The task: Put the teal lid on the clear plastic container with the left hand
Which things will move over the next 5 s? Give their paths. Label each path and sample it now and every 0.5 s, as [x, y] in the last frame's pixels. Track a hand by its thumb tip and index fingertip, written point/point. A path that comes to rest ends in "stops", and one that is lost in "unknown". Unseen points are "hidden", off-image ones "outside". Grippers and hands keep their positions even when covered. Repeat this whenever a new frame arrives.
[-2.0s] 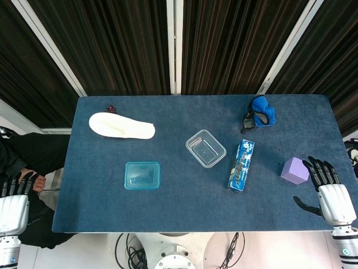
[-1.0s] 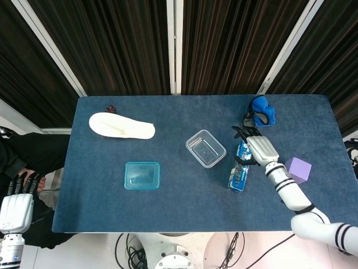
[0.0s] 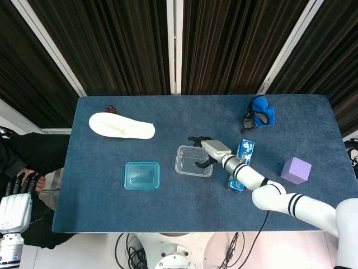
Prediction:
teal lid: [142, 175] [142, 175] [142, 175] [142, 175] [142, 175] [142, 175] [142, 175] [145, 173] [156, 164] [179, 161] [198, 163]
left robot hand: [50, 211]/[40, 174] [58, 203]/[48, 171] [107, 193]/[117, 161] [120, 192]/[130, 157] [129, 191]/[136, 156] [135, 192]/[142, 158] [138, 192]/[143, 158] [140, 190]/[146, 156] [150, 182]/[158, 147] [172, 178]/[180, 143] [193, 178]/[199, 144]
right robot hand: [195, 163]/[194, 145] [203, 168]/[200, 142] [251, 164]/[257, 129] [272, 174]/[282, 138] [279, 179]/[291, 143] [283, 179]/[295, 144] [287, 180]/[300, 145] [289, 182]/[302, 146] [291, 182]/[305, 145] [293, 183]/[308, 146] [295, 184]/[309, 147]

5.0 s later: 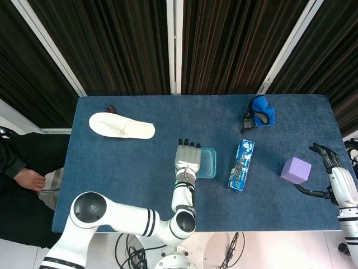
left robot hand: [193, 178]/[199, 144] [192, 179]/[196, 145] [190, 179]/[193, 145] [192, 179]/[196, 146] [193, 180]/[197, 147] [193, 180]/[199, 146] [200, 183]/[211, 151] [183, 180]/[197, 152] [180, 182]/[194, 155] [179, 183]/[193, 156] [183, 184]/[201, 159]
right robot hand: [295, 184]/[309, 147] [296, 186]/[310, 149] [296, 186]/[310, 149] [298, 186]/[312, 150] [299, 187]/[314, 150] [300, 187]/[315, 150] [299, 187]/[314, 151] [298, 188]/[313, 150] [298, 187]/[313, 150] [298, 187]/[314, 151] [300, 188]/[317, 151]

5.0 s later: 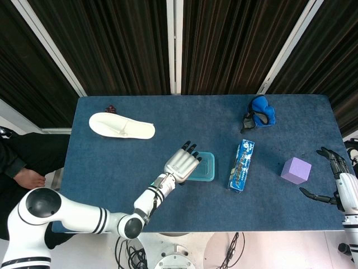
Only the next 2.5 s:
left robot hand: [183, 184]/[201, 159] [178, 188]/[195, 171] [170, 190]/[187, 175] [170, 190]/[187, 175] [162, 180]/[176, 162] [131, 154]/[136, 128]

